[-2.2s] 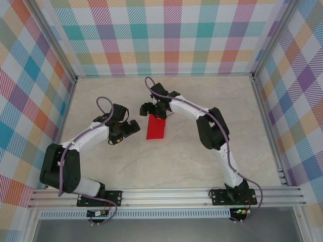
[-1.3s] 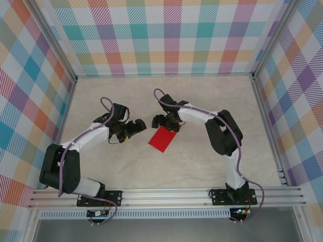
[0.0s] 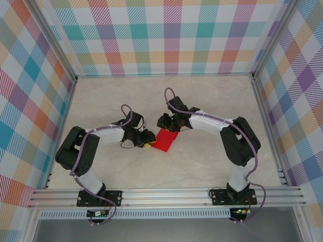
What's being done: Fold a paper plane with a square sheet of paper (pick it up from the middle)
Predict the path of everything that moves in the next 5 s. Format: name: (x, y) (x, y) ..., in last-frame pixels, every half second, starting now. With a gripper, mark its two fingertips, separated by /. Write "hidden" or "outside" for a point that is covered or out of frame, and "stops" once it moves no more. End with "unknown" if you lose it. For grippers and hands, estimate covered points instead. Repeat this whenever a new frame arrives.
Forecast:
red folded paper: (166, 135) (166, 135) (166, 136) (166, 136) (166, 136) (166, 138) (167, 138) (170, 143) stops
robot's left gripper: (152, 143)/(156, 141) (153, 141)/(155, 140) (155, 144)/(156, 143) (155, 145)/(155, 145) (155, 145)/(155, 145) (153, 146)/(156, 145) (143, 145)/(150, 141) (139, 146)/(148, 143) (149, 142)/(155, 139) (164, 137)/(168, 135) (164, 138)/(167, 137)
robot's right gripper: (159, 126)/(163, 128) (158, 132)/(159, 133) (158, 138)/(159, 138) (159, 141)/(160, 142) (170, 137)/(171, 138) (172, 130)/(175, 131) (159, 131)/(165, 132) (160, 142)/(166, 140) (169, 139)/(181, 141) (175, 146)/(185, 150) (172, 152)/(182, 156)

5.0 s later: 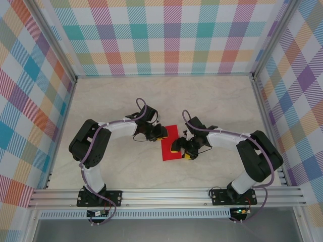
robot's left gripper: (164, 138)/(167, 137) (164, 138)/(167, 137) (164, 140)/(167, 139) (164, 140)/(167, 139) (164, 141)/(167, 139) (163, 140)/(166, 139) (158, 137)/(161, 136) (159, 145)/(160, 144) (161, 149)/(163, 148) (164, 151)/(165, 150) (165, 153)/(166, 153)
robot's right gripper: (172, 152)/(182, 157) (174, 152)/(181, 156) (176, 152)/(178, 153) (175, 152)/(175, 152) (169, 144)/(169, 144) (167, 144)/(167, 144) (165, 144)/(165, 144) stops

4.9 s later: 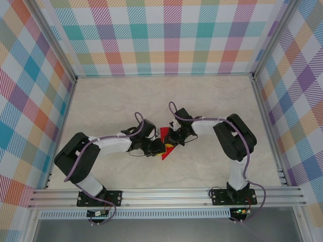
robot's right gripper: (164, 145)/(164, 145) (164, 145)/(164, 145) (164, 145)/(164, 145) (164, 145)/(164, 145) (165, 145)/(166, 145) (171, 142)/(174, 143) (168, 147)/(169, 147) (168, 149)/(169, 149) (169, 150)/(169, 150) (170, 149)/(170, 149) (175, 143)/(176, 144)

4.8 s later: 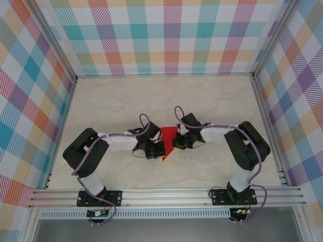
robot's left gripper: (164, 156)/(164, 156) (164, 156)/(164, 156) (164, 156)/(164, 156) (164, 156)/(164, 156) (164, 156)/(164, 156) (164, 156)/(164, 156) (164, 153)/(164, 153) (168, 152)/(169, 152) (169, 151)/(170, 151) (168, 152)/(169, 152) (166, 154)/(167, 153)
robot's right gripper: (172, 146)/(173, 146) (182, 137)/(182, 137) (172, 141)/(172, 141) (173, 144)/(173, 144) (180, 138)/(180, 138) (171, 145)/(172, 145) stops

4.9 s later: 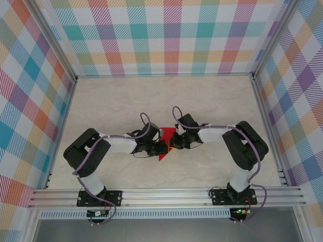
robot's left gripper: (167, 153)/(167, 153) (163, 157)/(163, 157) (160, 160)/(160, 160) (153, 165)/(154, 165) (161, 153)/(161, 153) (160, 156)/(160, 156) (160, 156)/(160, 156) (160, 156)/(160, 156) (161, 157)/(162, 156) (160, 159)/(161, 159) (160, 160)/(161, 159)
robot's right gripper: (171, 146)/(171, 146) (170, 147)/(170, 147) (170, 147)/(170, 147) (170, 147)/(170, 147) (170, 147)/(170, 147) (170, 146)/(170, 146) (166, 151)/(166, 151) (165, 152)/(166, 152) (166, 152)/(166, 152) (166, 152)/(166, 152) (171, 145)/(172, 145)

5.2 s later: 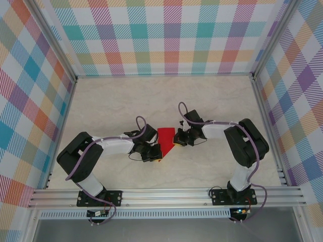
red folded paper: (166, 142) (166, 141) (165, 141) (165, 141) (166, 139) (172, 130) (174, 127) (174, 135) stops
robot's left gripper: (160, 159)/(161, 159) (161, 153)/(164, 153) (159, 145)/(162, 144) (158, 146)/(160, 145) (157, 146)/(159, 146) (144, 132)/(151, 131) (143, 132)/(159, 133) (152, 133)/(164, 140) (161, 136)/(168, 142) (166, 138)/(171, 144) (166, 138)/(170, 143)
robot's right gripper: (174, 143)/(174, 143) (180, 136)/(184, 139) (175, 140)/(181, 144) (170, 141)/(174, 144) (168, 143)/(169, 144) (174, 127)/(174, 127) (173, 127)/(173, 127) (174, 132)/(174, 132) (175, 137)/(175, 137) stops

